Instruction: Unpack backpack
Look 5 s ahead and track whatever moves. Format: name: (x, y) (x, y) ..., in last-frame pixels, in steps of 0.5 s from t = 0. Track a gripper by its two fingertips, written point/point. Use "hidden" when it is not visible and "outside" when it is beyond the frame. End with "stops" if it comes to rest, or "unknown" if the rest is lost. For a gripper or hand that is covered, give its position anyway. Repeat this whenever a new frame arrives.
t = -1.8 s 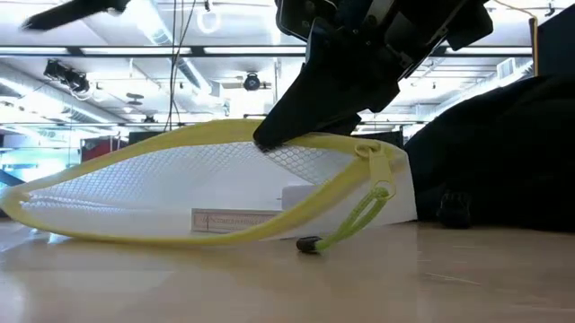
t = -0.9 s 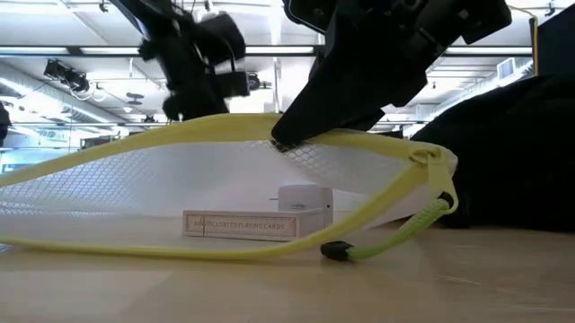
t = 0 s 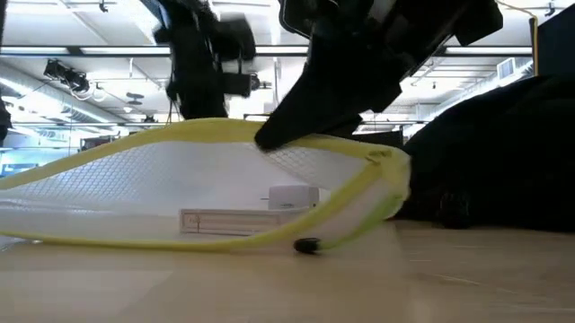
white mesh pouch with yellow zipper: (199, 184) (201, 178) (208, 171) (225, 173) (247, 177) (263, 185) (263, 193) (261, 193) (262, 194) stops
box of playing cards: (244, 222) (227, 220) (222, 220) (225, 220) hidden hidden (245, 221) hidden hidden hidden (244, 221)
robot's left gripper: (217, 150)/(214, 147) outside (170, 141)/(153, 134) (199, 197)/(195, 207) (212, 190)/(209, 206) (212, 190)/(210, 205) (219, 186)/(220, 198) (224, 210)/(228, 237) (223, 207)/(225, 239) (242, 209)/(239, 232) (203, 181)/(189, 217)
robot's right gripper: (258, 144)/(258, 144) (234, 117)/(234, 117) (222, 96)/(222, 96) (223, 89)/(223, 89) (225, 81)/(225, 83) (259, 58)/(257, 76) (305, 189)/(305, 189) (297, 195)/(297, 195) (304, 198)/(304, 198) (318, 214)/(318, 214) (320, 215)/(320, 215)

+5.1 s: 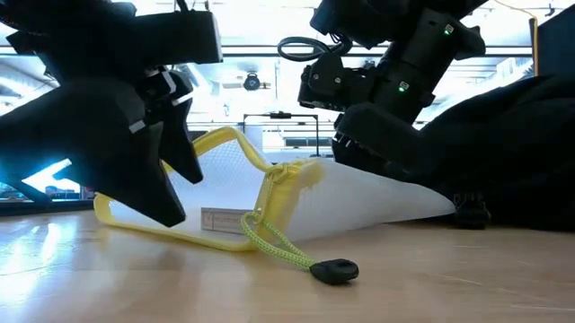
white mesh pouch with yellow zipper: (265, 195) (266, 195) (268, 198) (276, 199) (280, 200) (280, 200) (279, 195) (275, 187) (282, 188) (286, 189) (298, 183)
box of playing cards: (244, 221) (244, 221) (244, 221) (244, 221) (244, 221) (244, 221) (245, 221) (247, 221) (256, 222) (264, 223) (271, 224)
robot's left gripper: (197, 182)/(181, 219) (209, 201)/(196, 234) (201, 196)/(191, 209) (226, 204)/(217, 202) (226, 179)/(204, 169) (225, 188)/(212, 187) (248, 152)/(235, 147) (260, 129)/(246, 122) (259, 123)/(241, 114) (232, 174)/(212, 172) (237, 196)/(219, 209)
robot's right gripper: (321, 215)/(321, 215) (322, 215)/(322, 215) (322, 215)/(322, 215) (321, 216)/(321, 216) (310, 208)/(310, 208) (283, 174)/(283, 174) (246, 135)/(255, 144) (226, 117)/(246, 143) (253, 154)/(257, 160) (258, 156)/(258, 156) (252, 119)/(252, 119)

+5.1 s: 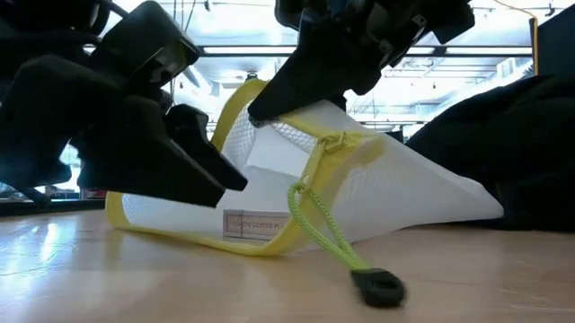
white mesh pouch with yellow zipper: (301, 181) (308, 181) (316, 181) (321, 182) (325, 185) (326, 188) (322, 190) (322, 188) (323, 185) (325, 180) (330, 181)
box of playing cards: (272, 224) (273, 224) (273, 224) (275, 225) (287, 226) (295, 230) (296, 236) (293, 234) (288, 230) (282, 229) (290, 229)
robot's left gripper: (243, 188)/(227, 200) (275, 170)/(266, 179) (291, 187)/(271, 199) (291, 194)/(264, 204) (301, 235)/(276, 254) (276, 253)/(231, 265) (283, 229)/(237, 251) (257, 211)/(193, 226) (256, 207)/(198, 227) (269, 189)/(232, 214) (270, 232)/(246, 262)
robot's right gripper: (254, 116)/(254, 116) (249, 107)/(249, 107) (250, 107)/(250, 107) (249, 106)/(249, 106) (257, 110)/(257, 110) (271, 117)/(271, 117) (275, 117)/(275, 117) (276, 115)/(276, 115) (271, 108)/(271, 108) (266, 102)/(266, 102) (266, 101)/(266, 101)

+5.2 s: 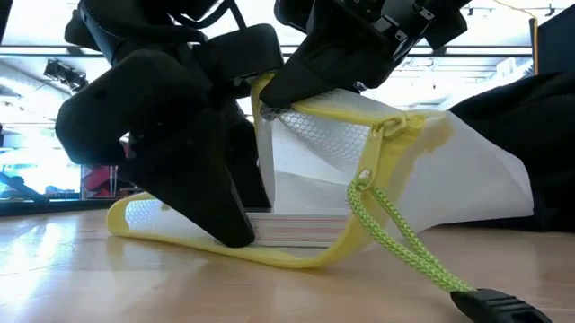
white mesh pouch with yellow zipper: (332, 181) (310, 180) (306, 178) (304, 176) (304, 176) (304, 176) (301, 175) (262, 160) (283, 163) (258, 161) (234, 160)
box of playing cards: (295, 229) (217, 229) (112, 43) hidden hidden hidden hidden hidden hidden hidden hidden
white plug charger: hidden hidden (385, 210) (385, 209) (385, 209) (385, 209) (374, 209) hidden hidden hidden (307, 207)
robot's left gripper: (264, 239)/(245, 263) (217, 229)/(182, 244) (106, 72)/outside (164, 119)/(159, 120) (200, 189)/(208, 183) (195, 192)/(209, 186) (225, 72)/(209, 28) (194, 141)/(172, 103) (272, 139)/(268, 128) (214, 83)/(188, 75) (166, 34)/(142, 29)
robot's right gripper: (266, 100)/(266, 100) (267, 99)/(267, 99) (274, 111)/(274, 111) (279, 114)/(279, 114) (278, 113)/(278, 113) (278, 113)/(278, 113) (262, 116)/(262, 116) (233, 79)/(233, 79) (231, 79)/(231, 79) (231, 81)/(231, 81) (234, 87)/(234, 87)

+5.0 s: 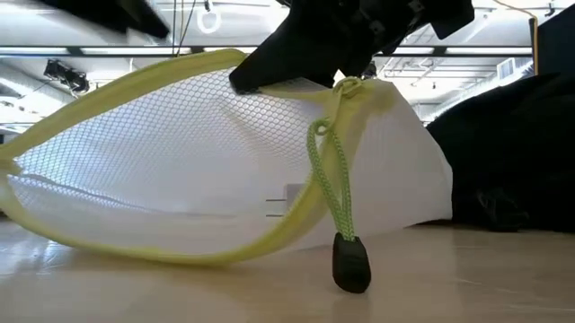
white mesh pouch with yellow zipper: (234, 160) (232, 160) (243, 160) (281, 160) (307, 165) (317, 164) (321, 166) (323, 176) (319, 181) (310, 184) (307, 184)
robot's left gripper: (166, 34)/(142, 29) (195, 83)/(157, 77) (242, 173)/(251, 196) (254, 195)/(263, 198) (288, 184)/(300, 182) (288, 187)/(299, 186) (288, 187)/(298, 188) (292, 197)/(306, 200) (304, 194)/(325, 198) (330, 190)/(356, 198) (320, 212)/(332, 218)
robot's right gripper: (234, 87)/(234, 87) (232, 86)/(232, 86) (234, 80)/(234, 80) (238, 84)/(238, 84) (241, 86)/(241, 86) (269, 55)/(259, 91) (362, 36)/(343, 70) (376, 193)/(375, 192) (356, 201)/(356, 201) (337, 243)/(337, 243) (335, 244)/(335, 244)

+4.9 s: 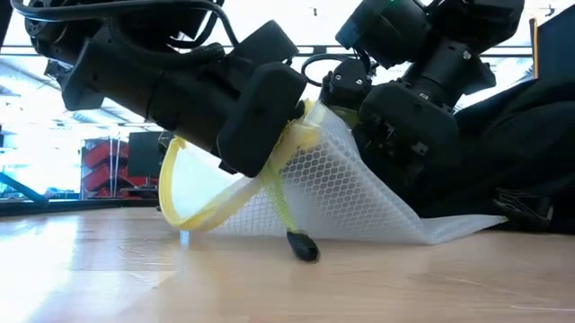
white mesh pouch with yellow zipper: (307, 184) (305, 186) (292, 189) (287, 196) (286, 196) (286, 201) (286, 202) (289, 211) (294, 222) (296, 229) (296, 229)
robot's left gripper: (319, 210)/(335, 218) (324, 189)/(324, 189) (267, 103)/(267, 103) (259, 175)/(260, 176) (263, 174)/(272, 177) (266, 201)/(277, 214) (265, 208)/(274, 220) (236, 163)/(231, 166) (127, 53)/(38, 29) outside outside
robot's right gripper: (334, 243)/(334, 243) (336, 245)/(336, 245) (338, 247)/(338, 247) (336, 246)/(336, 246) (328, 241)/(328, 241) (322, 236)/(322, 236) stops

